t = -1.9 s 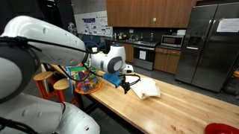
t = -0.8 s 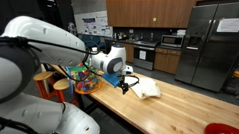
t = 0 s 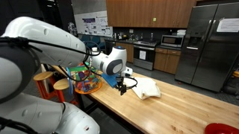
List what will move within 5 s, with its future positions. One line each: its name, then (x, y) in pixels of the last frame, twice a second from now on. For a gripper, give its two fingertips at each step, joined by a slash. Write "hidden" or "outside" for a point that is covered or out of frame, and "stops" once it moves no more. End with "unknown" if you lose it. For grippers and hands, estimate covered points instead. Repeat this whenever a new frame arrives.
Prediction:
gripper: (122, 95)/(115, 88) (121, 95)/(115, 88) (121, 95)/(115, 88) (121, 95)/(115, 88) (121, 95)/(115, 88) (121, 94)/(116, 87) (124, 91)/(121, 82) (131, 90)/(129, 80) (139, 95)/(135, 85) (148, 95)/(141, 86) (153, 96)/(145, 87)

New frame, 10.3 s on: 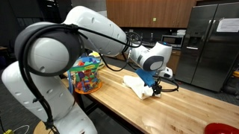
gripper: (153, 96)/(145, 87) (151, 96)/(144, 87) (149, 95)/(143, 85) (149, 95)/(144, 85) (149, 95)/(145, 85) (149, 95)/(145, 85) (149, 95)/(145, 85) (148, 95)/(144, 85) (146, 95)/(144, 84) stops

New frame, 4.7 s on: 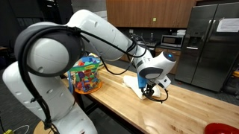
gripper: (146, 95)/(144, 85) (144, 95)/(144, 85) (145, 95)/(145, 85) (145, 96)/(144, 85) (145, 96)/(142, 86) (146, 96)/(142, 86) (146, 96)/(142, 86) (146, 96)/(142, 86) (146, 96)/(142, 86) (149, 96)/(144, 86) (167, 98)/(157, 89)

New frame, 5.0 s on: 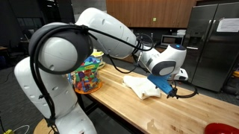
gripper: (167, 98)/(157, 89) (189, 113)/(176, 102) (206, 130)/(189, 116) (220, 133)/(198, 121) (220, 130)/(199, 118) outside outside outside outside (228, 126)/(227, 125) outside

